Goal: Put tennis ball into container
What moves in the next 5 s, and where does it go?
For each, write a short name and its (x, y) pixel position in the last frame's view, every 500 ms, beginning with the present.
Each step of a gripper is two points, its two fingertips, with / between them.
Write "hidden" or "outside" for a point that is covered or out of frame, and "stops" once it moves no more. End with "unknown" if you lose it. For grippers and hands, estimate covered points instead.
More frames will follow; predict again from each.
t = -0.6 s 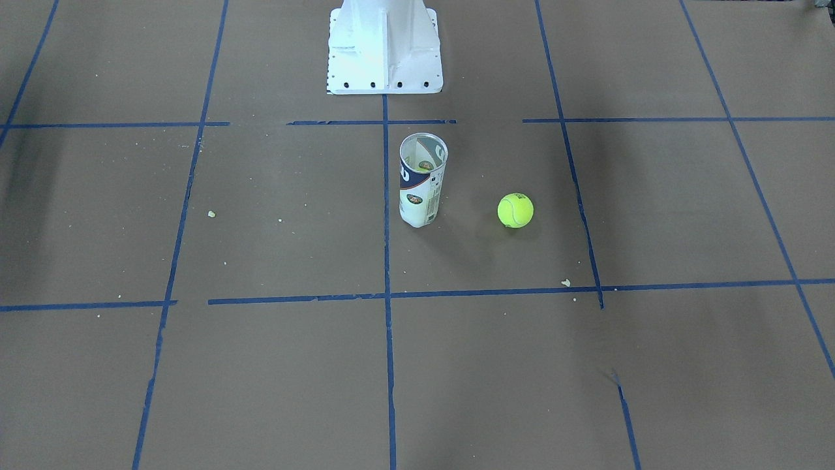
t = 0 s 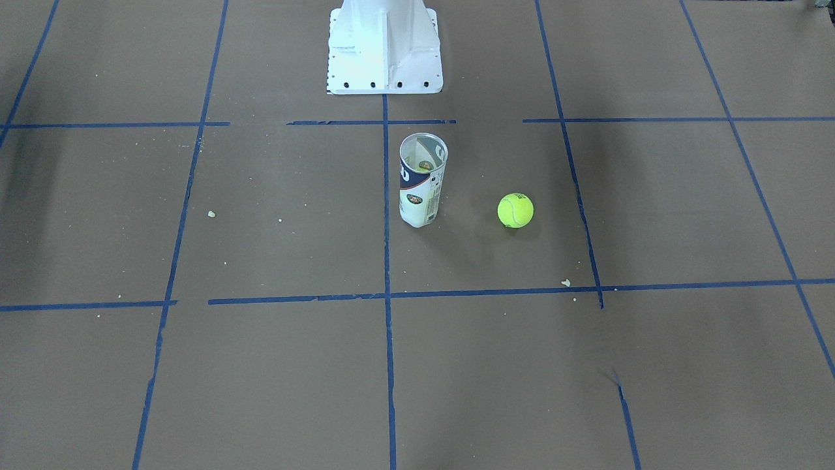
yellow tennis ball: (515, 210) (515, 210) (515, 210) (514, 211) (513, 211) (513, 211) (513, 211) (513, 211) (513, 211) (513, 203) (512, 170)
black robot gripper: outside outside outside outside outside (550, 196)/(597, 198) (522, 201)/(568, 203) (495, 206)/(539, 209) (494, 208)/(535, 211) (494, 202)/(532, 204) (492, 168)/(533, 169)

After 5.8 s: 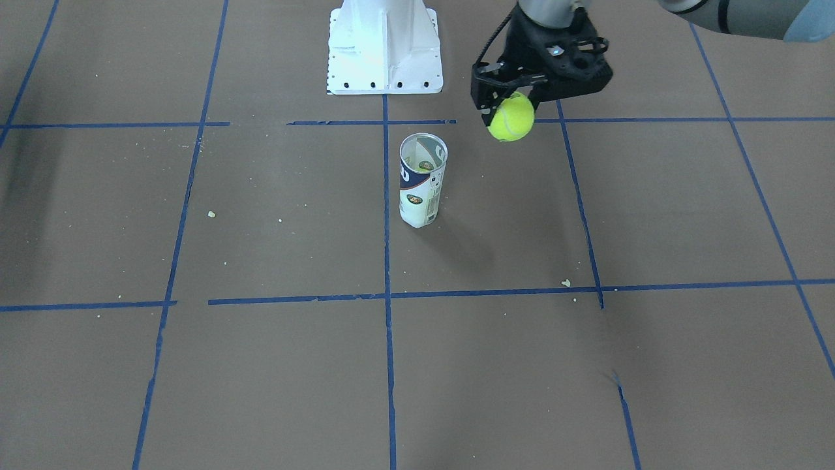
yellow tennis ball: (510, 117) (476, 125) (442, 133) (423, 144) (422, 158) stops
black robot gripper: (488, 115)/(534, 114) (454, 123)/(499, 121) (420, 130)/(465, 129) (402, 133)/(448, 131) (401, 130)/(453, 126) outside outside outside outside outside outside

